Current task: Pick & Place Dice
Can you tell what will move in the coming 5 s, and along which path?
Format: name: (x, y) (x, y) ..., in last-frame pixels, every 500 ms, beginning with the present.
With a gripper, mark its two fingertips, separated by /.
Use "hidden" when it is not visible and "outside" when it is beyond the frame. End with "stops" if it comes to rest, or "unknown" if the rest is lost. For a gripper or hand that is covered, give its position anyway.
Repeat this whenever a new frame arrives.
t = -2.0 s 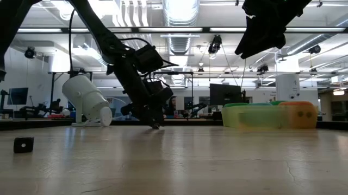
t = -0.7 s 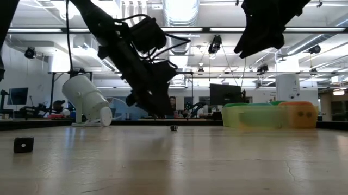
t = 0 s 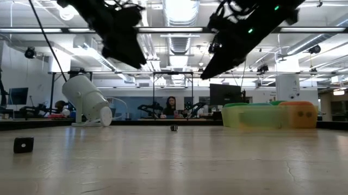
black die: (174, 128) (174, 128) (174, 128) (174, 128) (174, 128) (174, 128) (183, 118) (197, 108) (235, 95) (252, 94) (258, 103)
robot's left gripper: (141, 68)/(146, 65) (133, 55)/(137, 50) (133, 56)/(137, 50) (132, 56)/(136, 51) (133, 56)/(137, 51) (133, 56)/(137, 51) (133, 56)/(137, 51) (133, 55)/(137, 50) (133, 54)/(136, 49) (136, 51)/(139, 45) (136, 50)/(140, 43)
robot's right gripper: (202, 77)/(204, 77) (171, 98)/(179, 100) (164, 120)/(175, 119) (165, 122)/(176, 120) (170, 127)/(181, 125) (171, 129)/(177, 128) (174, 128)/(177, 127) (197, 105)/(199, 104) (232, 89)/(235, 88) (253, 97)/(256, 96) (254, 101)/(258, 100)

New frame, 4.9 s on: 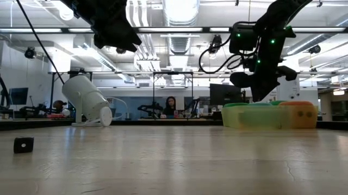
black die: (256, 100) (267, 114) (276, 126) stops
black die: (23, 145) (23, 145) (23, 145) (23, 145) (23, 145) (23, 145) (23, 145) (32, 141) (75, 120) (119, 100) (154, 98)
robot's left gripper: (136, 50)/(140, 43) (136, 50)/(140, 44) (112, 66)/(108, 61) (71, 97)/(52, 89) (48, 105)/(18, 98) (32, 142)/outside (38, 150)/outside (39, 148)/outside (21, 152)/(1, 155) (77, 122)/(69, 124) (164, 87)/(162, 86)
robot's right gripper: (255, 101)/(258, 100) (251, 101)/(261, 99) (246, 79)/(255, 80) (239, 63)/(246, 65) (241, 54)/(246, 58) (236, 49)/(242, 54) (235, 48)/(241, 53) (235, 48)/(241, 53) (233, 45)/(239, 51) stops

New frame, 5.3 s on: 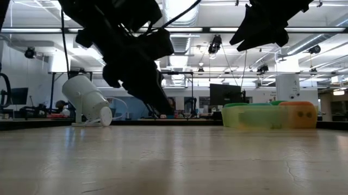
black die: (169, 112) (186, 113) (189, 113) (188, 113) (168, 134) (164, 136) stops
robot's left gripper: (171, 111)/(170, 112) (189, 116)/(189, 117) (189, 115)/(190, 115) (188, 116)/(189, 115) (187, 106)/(187, 105) (162, 60)/(159, 55) (140, 26)/(133, 16) stops
robot's right gripper: (232, 44)/(238, 50) (232, 44)/(238, 49) (231, 43)/(237, 49) (231, 43)/(237, 49) (240, 54)/(245, 59) (229, 56)/(230, 62) (192, 94)/(193, 96) (166, 104)/(169, 106) (163, 114)/(163, 115) (164, 115)/(161, 115) (165, 120)/(161, 120)

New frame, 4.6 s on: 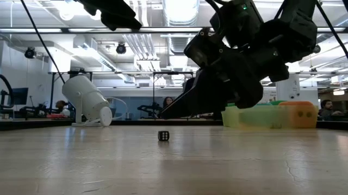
robot's right gripper: (164, 115)/(161, 115) (165, 120)/(161, 120) (163, 117)/(159, 117) (163, 118)/(160, 118) (166, 121)/(162, 121) (148, 143)/(144, 140) (157, 143)/(152, 140) (159, 145)/(155, 142) (157, 144)/(156, 143) (157, 144)/(156, 144) (156, 141)/(154, 140)

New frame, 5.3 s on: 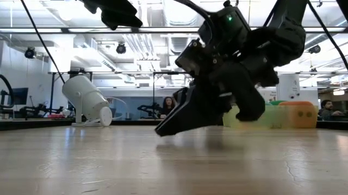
black die: (169, 131) (196, 84) (225, 69) (235, 68) (241, 89) (247, 99) (248, 103) hidden hidden hidden hidden
robot's left gripper: (141, 25)/(135, 14) (142, 24)/(136, 13) (142, 23)/(137, 11) (143, 22)/(137, 11) (143, 22)/(137, 11) (143, 22)/(137, 11) (143, 22)/(137, 11) (143, 22)/(137, 11) (138, 29)/(131, 19) (106, 62)/(99, 55) (65, 71)/(54, 59)
robot's right gripper: (159, 132)/(158, 131) (186, 87)/(184, 88) (216, 70)/(216, 70) (228, 68)/(229, 68) (235, 90)/(237, 90) (243, 103)/(245, 104) (244, 105)/(248, 106) (243, 105)/(250, 106) (241, 102)/(248, 104) (235, 84)/(240, 86) (237, 64)/(238, 67)

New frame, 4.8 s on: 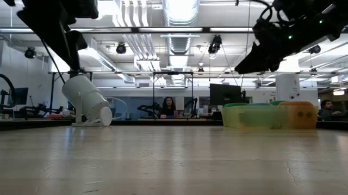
robot's left gripper: (79, 70)/(69, 61) (30, 89)/(7, 81) outside outside outside outside outside (64, 89)/(63, 87) (131, 92)/(132, 91) (166, 112)/(167, 112) (167, 115)/(170, 115)
robot's right gripper: (235, 71)/(238, 74) (239, 53)/(239, 57) (242, 42)/(239, 48) stops

